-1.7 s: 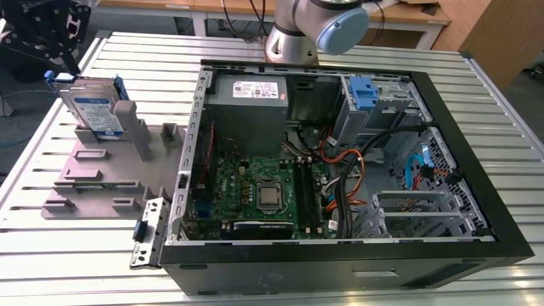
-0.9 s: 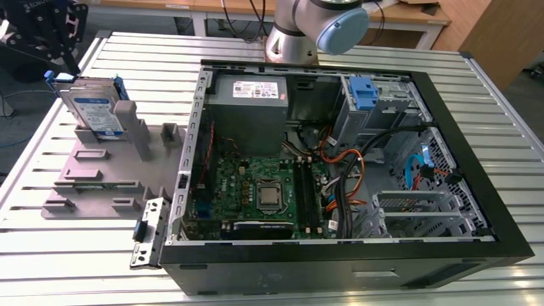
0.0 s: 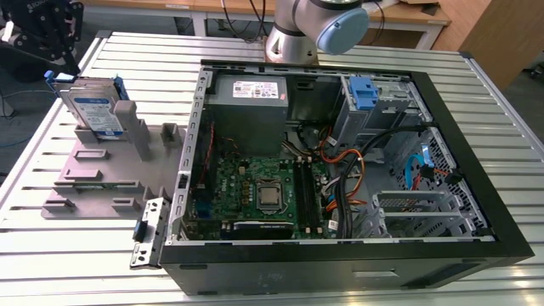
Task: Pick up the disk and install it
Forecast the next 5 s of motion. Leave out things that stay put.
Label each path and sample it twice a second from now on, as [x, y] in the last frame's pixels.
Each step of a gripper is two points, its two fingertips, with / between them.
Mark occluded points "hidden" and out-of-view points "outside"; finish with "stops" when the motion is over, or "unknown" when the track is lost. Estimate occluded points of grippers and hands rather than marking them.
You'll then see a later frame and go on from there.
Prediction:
black robot gripper: [74, 75]/[77, 73] [75, 75]/[78, 73] [76, 76]/[79, 74] [77, 76]/[80, 74] [78, 76]/[81, 75] [80, 77]/[83, 75] [82, 77]/[84, 75] [82, 77]/[84, 75] [80, 79]/[85, 73] [76, 82]/[87, 69] [73, 84]/[89, 66]

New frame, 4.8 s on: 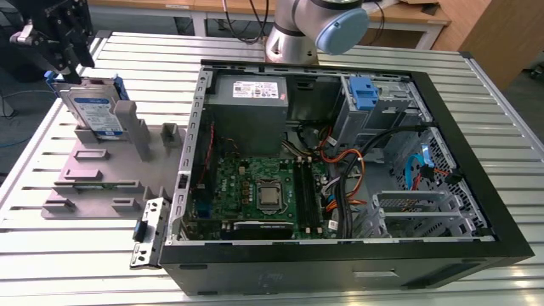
black robot gripper: [74, 83]/[88, 66] [73, 84]/[89, 65] [73, 84]/[89, 65] [73, 84]/[89, 65] [73, 84]/[89, 65] [74, 85]/[90, 66] [75, 88]/[91, 69] [76, 91]/[93, 71] [78, 93]/[93, 74] [79, 96]/[93, 77] [80, 98]/[93, 80]

